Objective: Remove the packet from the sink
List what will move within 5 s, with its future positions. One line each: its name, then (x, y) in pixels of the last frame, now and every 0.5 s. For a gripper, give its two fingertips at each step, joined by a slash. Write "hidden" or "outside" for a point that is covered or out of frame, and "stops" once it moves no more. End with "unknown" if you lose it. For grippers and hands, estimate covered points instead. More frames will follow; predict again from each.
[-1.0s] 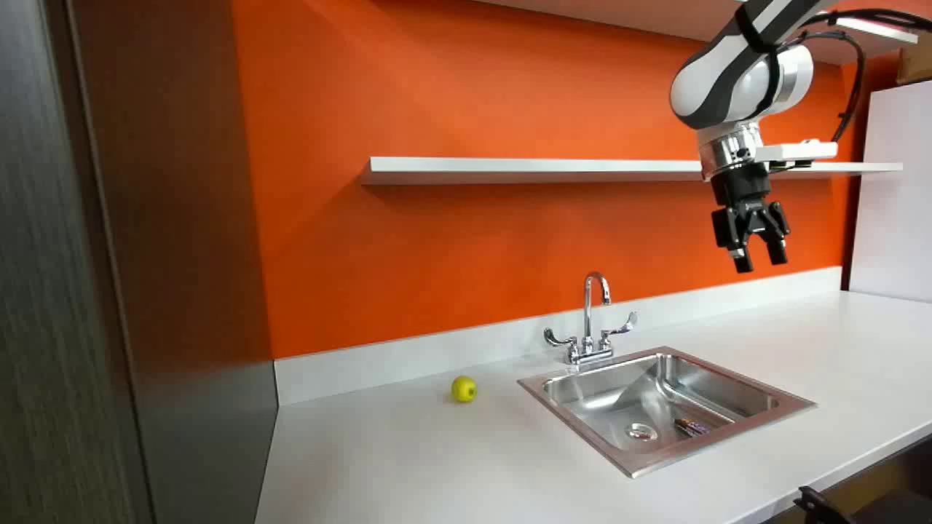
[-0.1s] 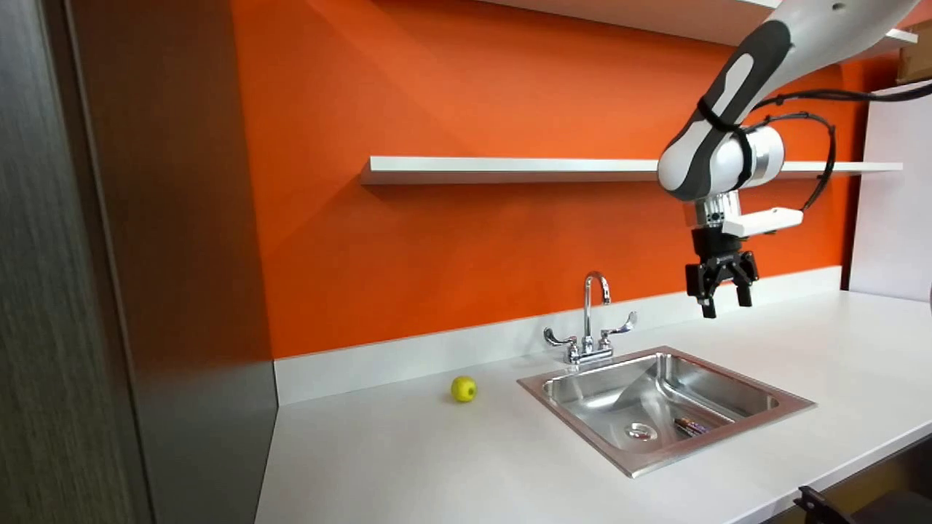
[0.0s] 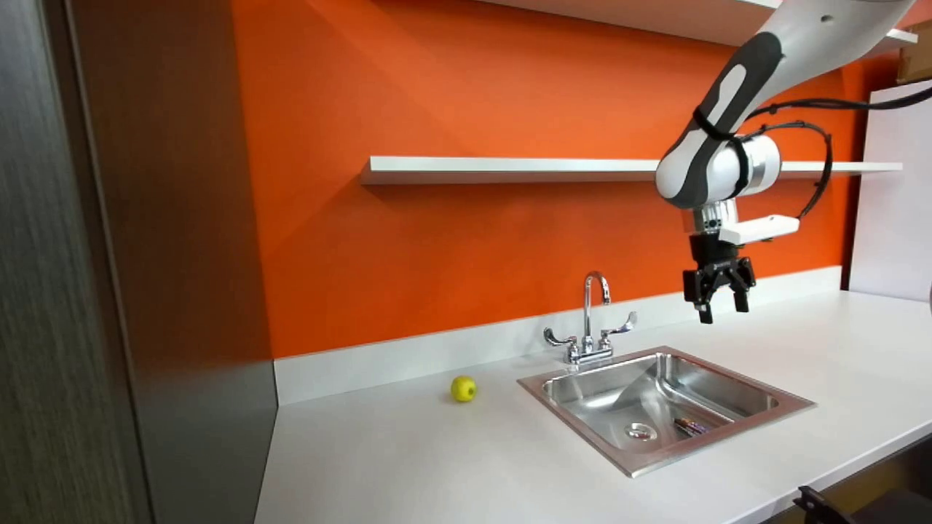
gripper: (741, 312)/(710, 323) (722, 349)/(691, 359) (720, 374)/(688, 384) (724, 396)/(691, 407) (726, 403)/(693, 415) (726, 404)/(693, 415) (729, 416)/(695, 428) (727, 421)/(693, 433) (726, 426)/(691, 438) (721, 433)/(695, 442) (710, 436)/(703, 438)

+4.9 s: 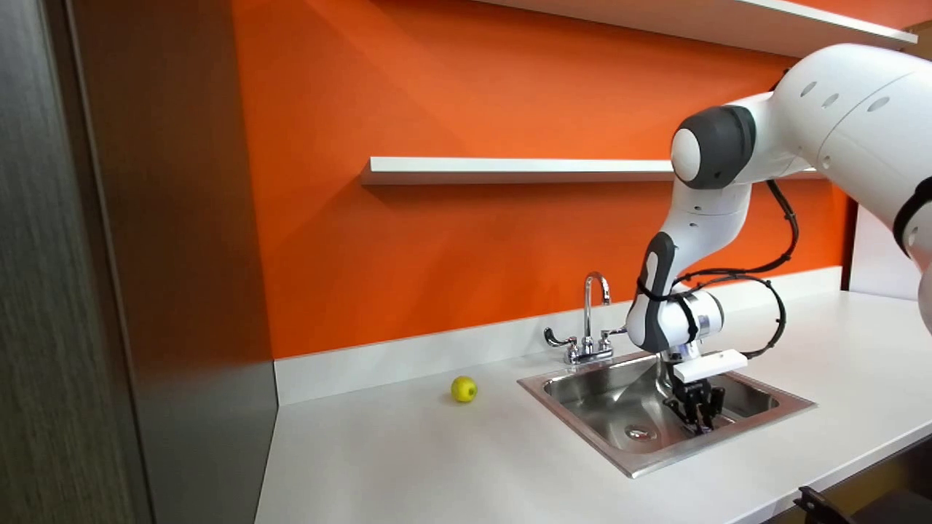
Snickers candy bar packet: (703, 431) (697, 427) (686, 417) (673, 405) (656, 394) (617, 396) (594, 413) (572, 430) stops
gripper: (712, 435)/(701, 439) (704, 432)/(698, 434) (682, 411)/(676, 414) (676, 403)/(671, 406) (659, 391)/(655, 395) (618, 393)/(615, 398) (582, 412)/(581, 417) (571, 427)/(571, 433) (567, 418)/(566, 438) (572, 399)/(568, 428) (595, 382)/(578, 403)

